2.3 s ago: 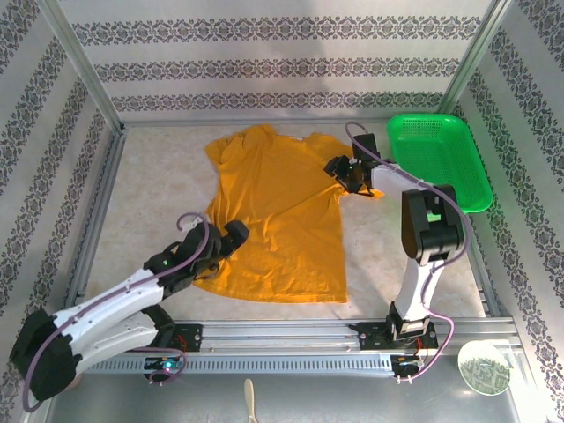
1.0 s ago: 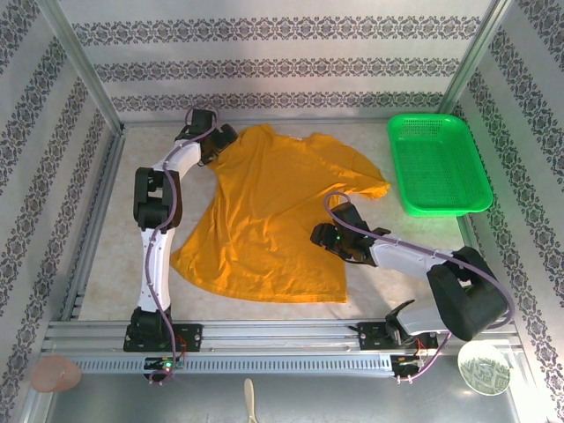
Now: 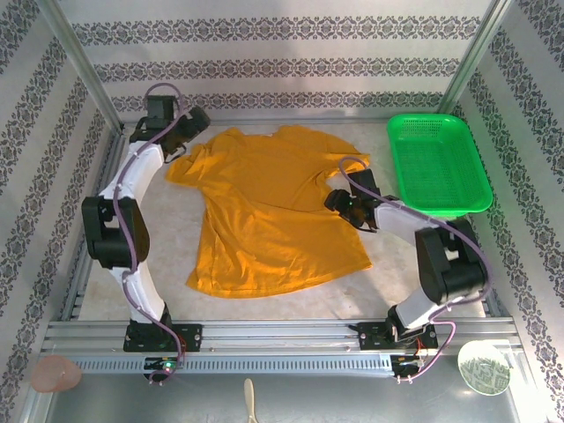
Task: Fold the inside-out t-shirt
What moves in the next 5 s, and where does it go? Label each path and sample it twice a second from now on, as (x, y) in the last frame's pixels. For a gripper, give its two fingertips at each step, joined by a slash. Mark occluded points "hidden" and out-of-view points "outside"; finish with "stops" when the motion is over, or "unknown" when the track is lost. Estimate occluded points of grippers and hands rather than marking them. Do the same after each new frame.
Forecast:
robot's left gripper: (181, 139)/(204, 121) (242, 219)/(271, 226) (287, 278)/(299, 291) (293, 285)/(303, 295) (300, 290)/(300, 290) (299, 263)/(299, 263) (296, 260)/(296, 260) (295, 258)/(295, 258) (296, 256)/(296, 256) (275, 254)/(294, 274) (278, 246)/(292, 257)
robot's right gripper: (330, 203)/(345, 213) (345, 221)/(367, 235) (347, 248)/(368, 266) (348, 235)/(365, 254) (347, 236)/(359, 252) (331, 250)/(342, 265) (313, 255)/(325, 271) (307, 241)/(316, 261) (299, 237)/(301, 243) (303, 230)/(303, 231) (304, 229)/(304, 229)

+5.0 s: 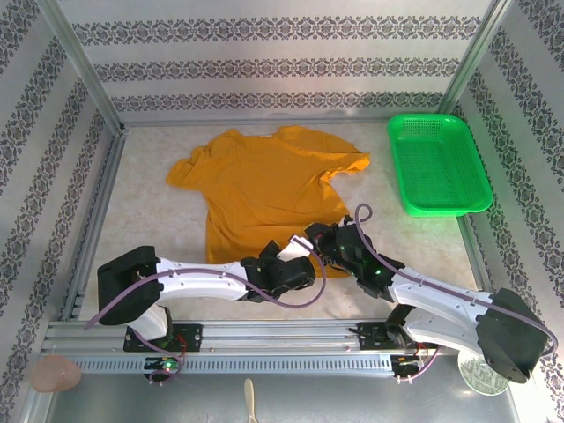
orange t-shirt: (270, 202) (274, 197) (278, 194) (280, 197) (289, 203) (291, 205) (294, 206) (297, 204) (297, 204) (293, 200) (290, 199)
robot's left gripper: (278, 247)/(294, 260) (286, 205)/(287, 205) (291, 209)/(291, 209) (294, 213)/(295, 214) (306, 211)/(306, 211) (327, 223)/(327, 224) (342, 222)/(342, 222) (379, 209)/(379, 209) (388, 221)/(389, 221) (386, 204)/(387, 204) (378, 206)/(378, 206)
robot's right gripper: (303, 229)/(304, 230) (315, 237)/(316, 243) (296, 264)/(297, 265) (281, 227)/(281, 227) (278, 234)/(279, 234) (288, 208)/(289, 210) (262, 200)/(271, 209) (261, 179)/(272, 193) (262, 183)/(277, 197) (269, 181)/(293, 194) (273, 199)/(291, 204)

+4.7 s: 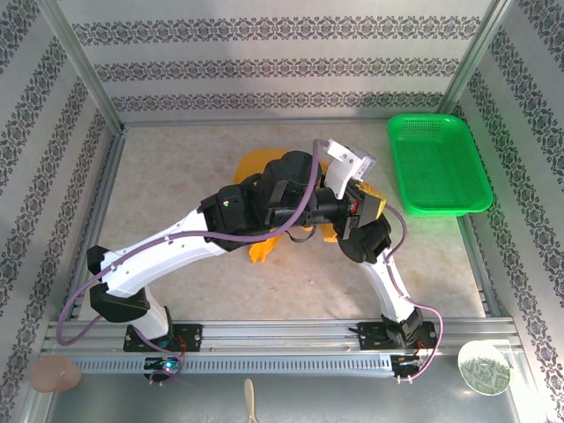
orange t-shirt: (292, 197) (288, 201) (278, 200) (272, 208) (276, 192) (283, 166) (299, 158) (304, 182) (306, 180) (305, 176) (283, 184)
robot's left gripper: (385, 202)/(385, 203) (366, 200)/(366, 201) (293, 150)/(294, 150) (201, 167)/(201, 166) (209, 187)/(216, 180) (256, 166)/(271, 162) (249, 220)/(268, 215) (262, 161)/(282, 162) (282, 172)/(285, 172) (274, 125)/(274, 125) (280, 131)/(280, 131)
robot's right gripper: (267, 186)/(291, 196) (279, 203)/(282, 204) (275, 206)/(276, 206) (271, 188)/(272, 188) (278, 156)/(279, 156) (279, 102)/(279, 102) (304, 84)/(304, 84) (305, 116)/(305, 117) (326, 110)/(326, 110) (348, 149)/(348, 150) (333, 170)/(347, 172)

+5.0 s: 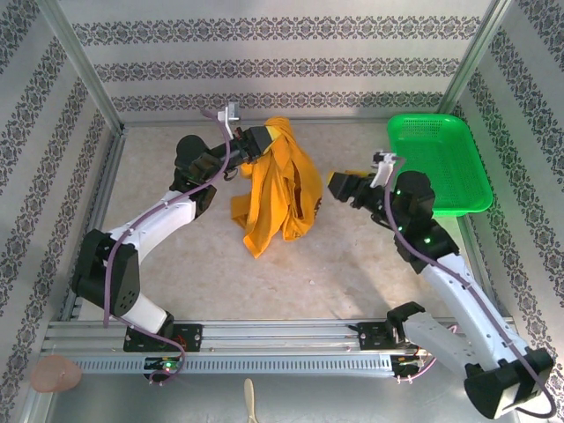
orange t-shirt: (281, 185) (281, 179) (301, 194) (321, 209) (327, 205) (316, 157) (293, 114) (284, 161) (265, 112) (275, 133) (289, 200)
robot's left gripper: (280, 131)/(280, 131) (278, 128)/(278, 128) (250, 142)/(251, 133) (275, 182)/(289, 182) (291, 200)/(306, 203) (254, 33)/(254, 33) (251, 86)/(251, 86) (216, 34)/(216, 34) (208, 22)/(208, 22) (217, 164)/(217, 164) (293, 144)/(293, 144)
robot's right gripper: (330, 173)/(345, 173) (304, 182)/(314, 181) (333, 130)/(333, 130) (326, 149)/(327, 149) (328, 151)/(328, 151) (370, 59)/(371, 59) (381, 81)/(381, 81) (354, 62)/(354, 63) (315, 30)/(315, 30) (294, 188)/(295, 188) (311, 211)/(312, 211)

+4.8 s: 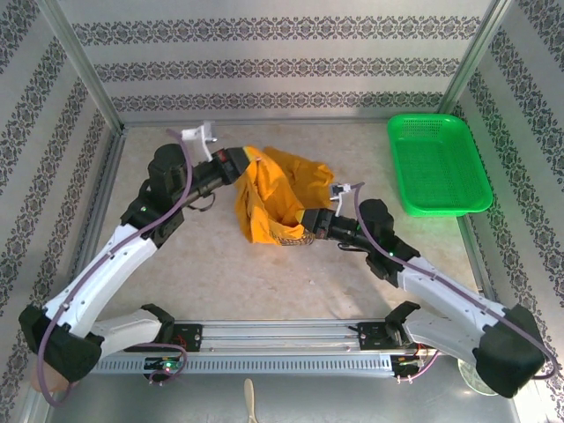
orange t-shirt: (282, 195) (300, 208) (299, 214) (299, 212) (299, 211) (304, 215) (306, 217) (305, 218) (305, 223) stops
robot's left gripper: (252, 153)/(252, 153) (330, 164)/(336, 163) (284, 177)/(304, 177) (256, 210)/(278, 212) (255, 215)/(277, 218) (263, 216)/(285, 223) (268, 218)/(287, 227) (279, 216)/(279, 216) (285, 202)/(285, 202) (288, 205)/(288, 205) (263, 197)/(264, 197)
robot's right gripper: (296, 214)/(297, 214) (347, 220)/(354, 226) (351, 218)/(365, 227) (317, 199)/(338, 205) (333, 216)/(333, 216) (343, 262)/(343, 262) (345, 255)/(355, 260) (324, 231)/(343, 236) (298, 213)/(317, 215) (287, 224)/(311, 224) (300, 199)/(300, 199)

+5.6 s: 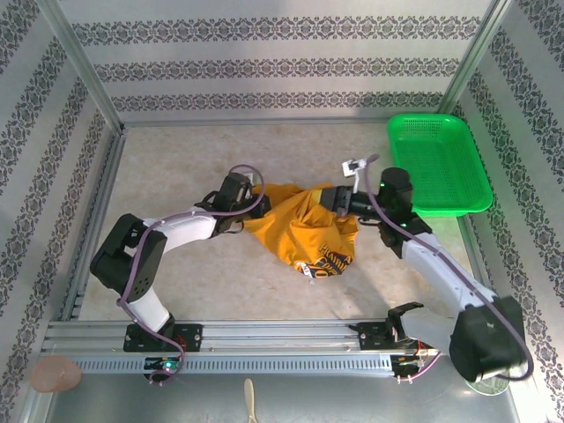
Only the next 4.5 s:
orange t-shirt: (305, 226) (316, 222) (317, 222) (318, 220) (319, 219) (319, 219) (319, 216) (314, 213) (311, 216) (310, 215)
robot's left gripper: (261, 204)/(269, 204) (257, 195)/(273, 195) (300, 215)/(317, 215) (298, 218)/(309, 218) (302, 197)/(311, 200) (316, 206)/(323, 208) (321, 197)/(321, 197) (308, 175)/(308, 176) (302, 180)/(302, 180) (298, 188)/(302, 188)
robot's right gripper: (312, 194)/(313, 194) (321, 176)/(321, 176) (314, 179)/(314, 179) (318, 170)/(318, 170) (318, 173)/(319, 173) (318, 173)/(319, 173) (325, 171)/(325, 171) (331, 168)/(341, 174) (322, 191)/(334, 186) (321, 179)/(322, 179)

